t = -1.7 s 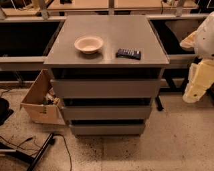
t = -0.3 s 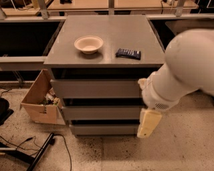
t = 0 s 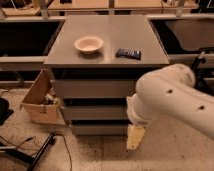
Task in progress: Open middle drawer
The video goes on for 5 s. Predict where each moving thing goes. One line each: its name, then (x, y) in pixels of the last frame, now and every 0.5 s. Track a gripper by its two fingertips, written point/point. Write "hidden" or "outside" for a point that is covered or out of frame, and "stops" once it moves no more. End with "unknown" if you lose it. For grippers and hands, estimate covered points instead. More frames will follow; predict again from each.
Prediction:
gray drawer: (107, 109) (107, 109) (107, 109) (107, 109) (107, 109) (107, 109) (107, 109) (107, 110) (107, 112) (107, 114) (107, 116)
robot gripper: (128, 98)/(131, 148) (127, 104)/(129, 151) (127, 108)/(128, 149) (128, 109)/(129, 144) (134, 108)/(136, 139) (135, 106)/(136, 135) (135, 105)/(134, 130) (135, 107)/(134, 126) (136, 113)/(135, 123) (137, 115)/(137, 121) (139, 118)/(138, 124)

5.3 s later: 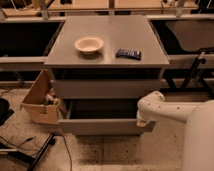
gray drawer: (107, 117) (107, 118) (107, 119) (107, 120) (107, 121) (107, 122) (107, 122) (107, 122) (107, 122) (107, 123) (107, 127)
robot gripper: (140, 120)/(140, 126) (141, 122)/(141, 128) (142, 125)/(142, 131) (144, 127)/(144, 134) (144, 129)/(144, 135) (145, 130)/(145, 137) (145, 130)/(145, 137) (145, 128)/(145, 139) (145, 120)/(144, 145) (144, 124)/(143, 145) (144, 139)/(144, 148)

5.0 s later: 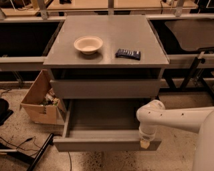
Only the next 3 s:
gray drawer: (107, 127) (107, 130) (107, 133) (107, 136) (108, 141) stops
robot gripper: (144, 139)/(144, 148) (145, 141)/(145, 152) (147, 148)/(147, 156) (150, 154)/(150, 162) (156, 166)/(156, 170) outside outside

